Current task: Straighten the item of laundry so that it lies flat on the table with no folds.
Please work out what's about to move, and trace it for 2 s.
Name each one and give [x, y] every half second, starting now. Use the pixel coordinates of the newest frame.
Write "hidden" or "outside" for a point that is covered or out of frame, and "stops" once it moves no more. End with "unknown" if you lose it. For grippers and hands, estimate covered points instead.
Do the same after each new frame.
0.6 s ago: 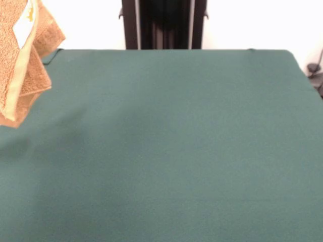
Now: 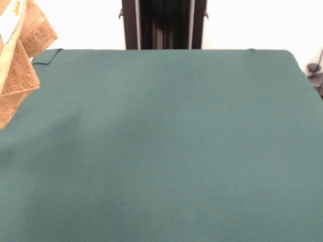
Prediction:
orange towel: [20, 53] [18, 53] [18, 53] [23, 70] [22, 98]

